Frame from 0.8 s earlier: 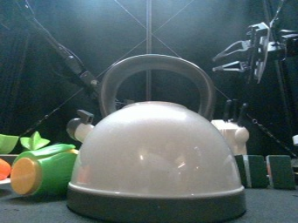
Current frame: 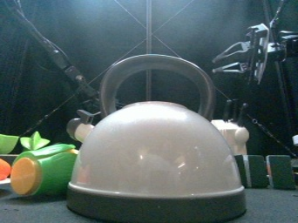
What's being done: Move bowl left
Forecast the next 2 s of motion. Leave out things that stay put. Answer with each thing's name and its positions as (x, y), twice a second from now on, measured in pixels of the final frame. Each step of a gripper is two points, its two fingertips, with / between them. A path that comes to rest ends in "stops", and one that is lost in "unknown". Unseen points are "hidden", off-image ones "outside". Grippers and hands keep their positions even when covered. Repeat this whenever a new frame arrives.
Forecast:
left gripper: (105, 147)/(110, 145) (86, 148)/(90, 146) (73, 149)/(78, 147) (70, 149)/(78, 147) (70, 149)/(81, 146)

